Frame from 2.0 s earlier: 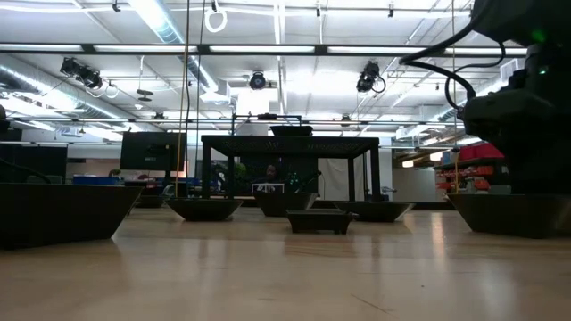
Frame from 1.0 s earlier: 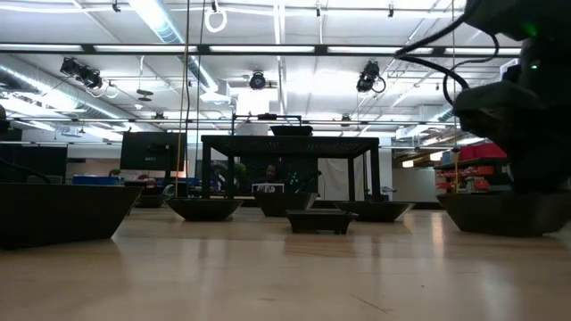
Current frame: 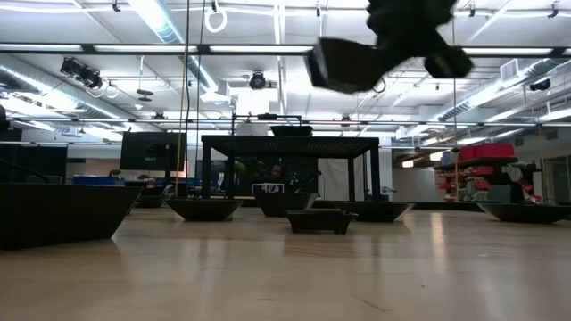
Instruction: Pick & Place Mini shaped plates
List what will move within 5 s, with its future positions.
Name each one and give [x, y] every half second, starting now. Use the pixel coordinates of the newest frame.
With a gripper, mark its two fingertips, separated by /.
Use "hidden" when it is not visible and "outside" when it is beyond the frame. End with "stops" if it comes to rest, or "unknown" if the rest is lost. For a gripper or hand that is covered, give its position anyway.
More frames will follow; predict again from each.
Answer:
black square dish: [346, 66] [313, 60] [279, 54] [289, 71] [296, 84] [292, 79] [287, 73] [287, 74] [291, 92] [292, 115] [290, 125]
robot's right gripper: [365, 82]/[366, 83] [310, 53]/[311, 53] [295, 63]/[295, 64] [301, 75]/[301, 75] [307, 88]/[308, 88] [299, 80]/[299, 80] [298, 79]/[298, 79] [298, 78]/[298, 79] [306, 107]/[306, 107] [308, 118]/[308, 119] [305, 116]/[311, 121]

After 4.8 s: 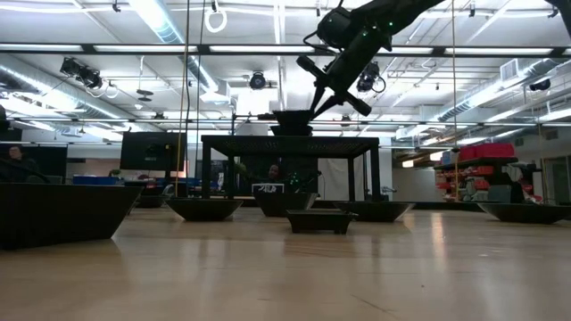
black square dish: [293, 119] [288, 131] stops
robot's right gripper: [307, 118]/[309, 119] [305, 99]/[314, 107] [327, 86]/[336, 94] [398, 133]/[409, 140] [492, 175]/[502, 174] [495, 181]/[503, 179] [500, 196]/[506, 194] [491, 189]/[501, 189] [510, 184]/[515, 183] [503, 195]/[504, 190] [521, 213]/[523, 205]

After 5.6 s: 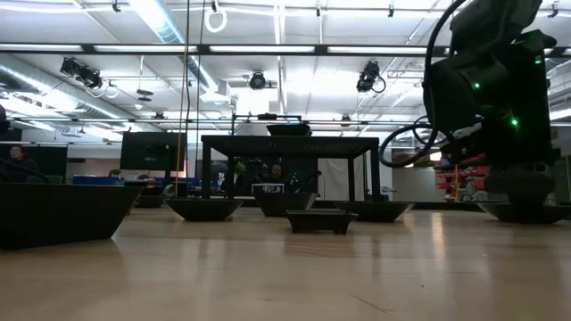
shallow black leaf-shaped plate: [526, 212] [527, 212] [518, 188] [481, 144] [412, 104] [372, 105] [358, 118] [347, 127] [343, 131] [339, 135] [339, 135]
robot's right gripper: [532, 224]/[533, 213] [528, 221]/[529, 219] [530, 206]/[530, 206] [495, 140]/[495, 140] [420, 98]/[420, 98] [383, 101]/[383, 101] [366, 113]/[366, 113] [363, 134]/[363, 134] [360, 135]/[359, 134] [355, 141]/[355, 141] [354, 140]/[354, 140]

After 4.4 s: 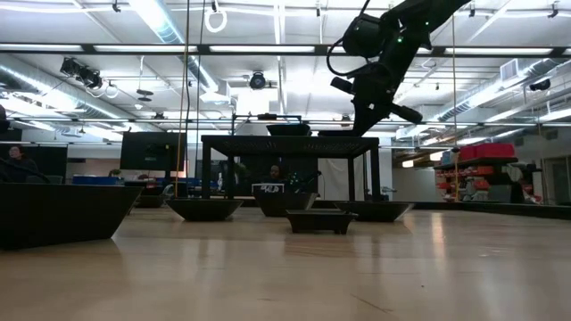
robot's right gripper: [355, 140]/[355, 140] [355, 141]/[355, 141] [356, 141]/[356, 140] [358, 129]/[357, 129] [356, 129]/[356, 129] [356, 138]/[356, 138] [358, 139]/[356, 138] [357, 139]/[351, 135] [362, 133]/[352, 125] [358, 91]/[352, 86] [385, 84]/[369, 83]

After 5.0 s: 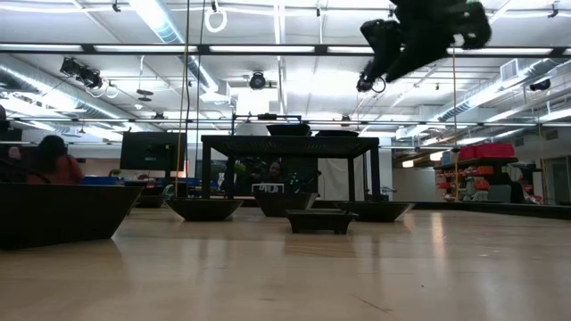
shallow black leaf-shaped plate: [375, 210] [375, 210] [372, 210] [369, 210] [367, 210] [367, 180] [358, 100] [345, 82] [344, 115] [338, 125] [338, 129]
robot's right gripper: [385, 84]/[369, 83] [408, 166]/[385, 162] [410, 208]/[387, 201] [410, 221]/[392, 214] [397, 216]/[397, 216] [394, 187]/[393, 186] [384, 95]/[384, 94] [365, 85]/[364, 85] [360, 116]/[360, 116] [357, 125]/[357, 125] [359, 126]/[355, 124]

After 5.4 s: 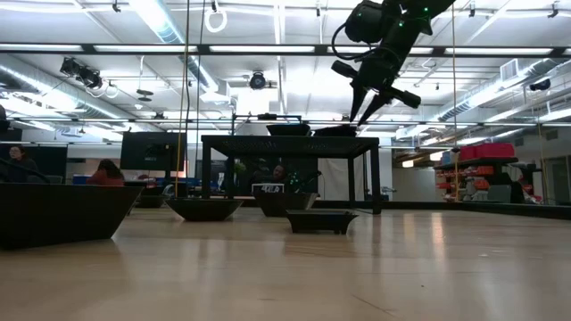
black square dish: [285, 204] [285, 204] [285, 204] [285, 204] [285, 204] [285, 204] [285, 204] [285, 204] [285, 204] [281, 200] [280, 185]
robot's right gripper: [358, 126]/[351, 122] [360, 124]/[348, 117] [353, 111]/[342, 104] [346, 76]/[331, 71] [329, 55]/[315, 56] [317, 154]/[301, 145] [318, 179]/[303, 170] [314, 202]/[298, 193] [310, 207]/[298, 201] [305, 198]/[303, 197] [299, 170]/[298, 170]

